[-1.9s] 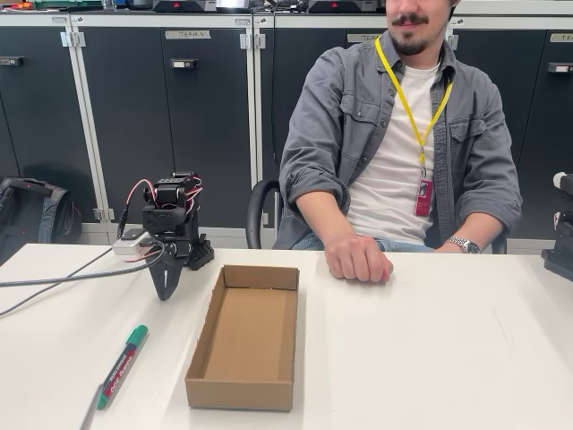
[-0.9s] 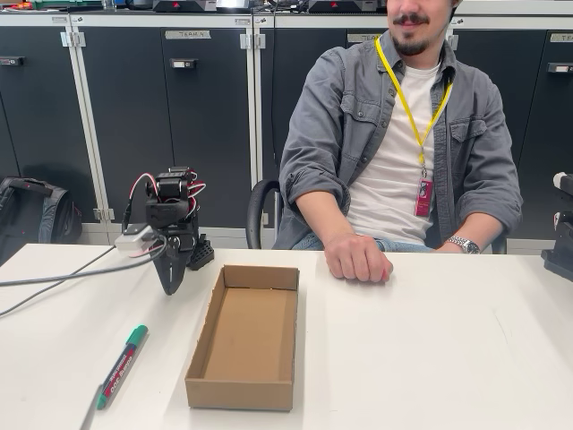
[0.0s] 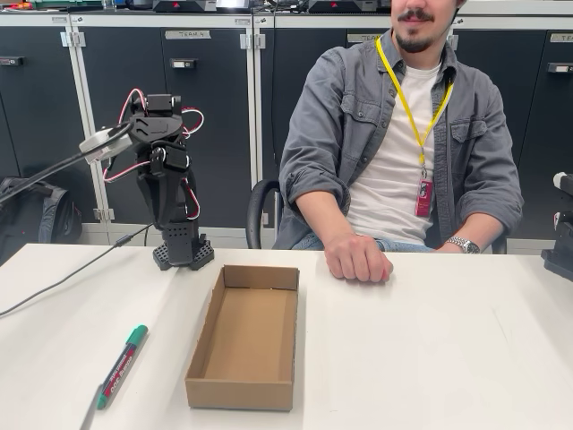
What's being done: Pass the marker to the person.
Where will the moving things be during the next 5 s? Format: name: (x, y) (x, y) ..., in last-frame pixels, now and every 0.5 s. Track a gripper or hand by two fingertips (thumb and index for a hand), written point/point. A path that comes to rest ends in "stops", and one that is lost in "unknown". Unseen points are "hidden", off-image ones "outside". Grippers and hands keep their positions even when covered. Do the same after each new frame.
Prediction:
green-capped marker: (123, 367) (123, 367) (123, 367) (123, 367) (123, 367) (123, 367) (123, 367) (123, 367) (118, 366) (110, 362) (114, 346)
hand on the left: (389, 273)/(376, 280) (389, 273)/(376, 280) (389, 273)/(376, 280) (389, 273)/(376, 280) (389, 273)/(376, 280) (389, 273)/(375, 280) (352, 258)/(340, 266) (330, 249)/(319, 257) stops
hand on the right: (424, 252)/(421, 262) (424, 252)/(421, 262) (424, 252)/(421, 262) (424, 252)/(421, 262) (424, 252)/(421, 262) (426, 251)/(423, 261) (401, 181)/(387, 192) (415, 149)/(372, 166) (459, 165)/(398, 197) (461, 169)/(420, 209) (457, 172)/(415, 211)
gripper: (164, 230)/(164, 230) (150, 250)/(150, 250) (135, 284)/(141, 284) (124, 306)/(145, 307) (110, 328)/(131, 332) (108, 353)/(133, 358) (114, 364)/(140, 370) (107, 362)/(131, 369) (105, 368)/(124, 376) (105, 369)/(111, 372) (111, 358)/(117, 361)

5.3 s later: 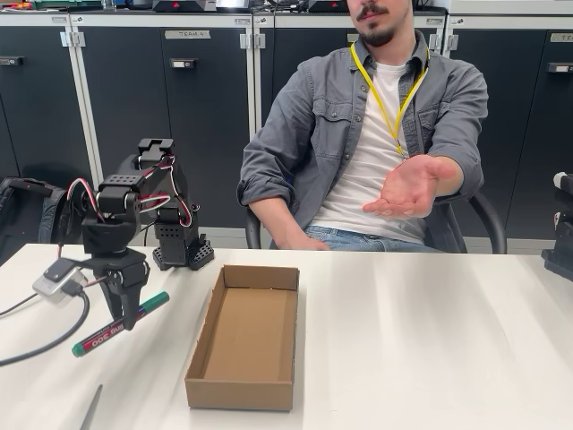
green-capped marker: (121, 324) (164, 245) (218, 177) (263, 167) (308, 156) (354, 145) (365, 161) (376, 177) (384, 188) (385, 194) (387, 199)
hand on the right: (454, 172)/(410, 212) (444, 171)/(400, 211) (442, 171)/(398, 210) (441, 173)/(395, 212) (440, 175)/(391, 214) (439, 177)/(388, 216) (442, 182)/(394, 220) (446, 186)/(401, 224) (445, 189)/(402, 227) (438, 189)/(394, 227) (432, 190)/(387, 227)
gripper: (120, 329)/(126, 332) (166, 250)/(174, 249) (229, 183)/(237, 179) (282, 151)/(288, 145) (329, 134)/(333, 126) (361, 145)/(365, 136) (389, 170)/(393, 163) (398, 174)/(401, 167) (386, 184)/(390, 178) stops

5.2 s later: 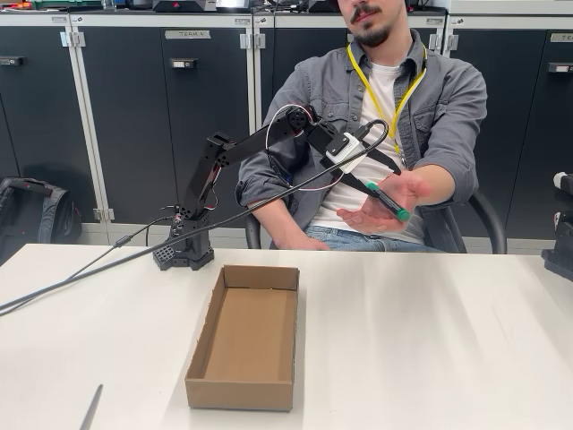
green-capped marker: (388, 202) (382, 211) (398, 209) (415, 207) (409, 223) (403, 239) (399, 249) stops
hand on the right: (429, 191)/(384, 227) (427, 201)/(387, 235) (417, 199)/(394, 228) (407, 197)/(402, 221) (392, 214)/(394, 236) (376, 231)/(385, 251) (366, 242)/(380, 261) stops

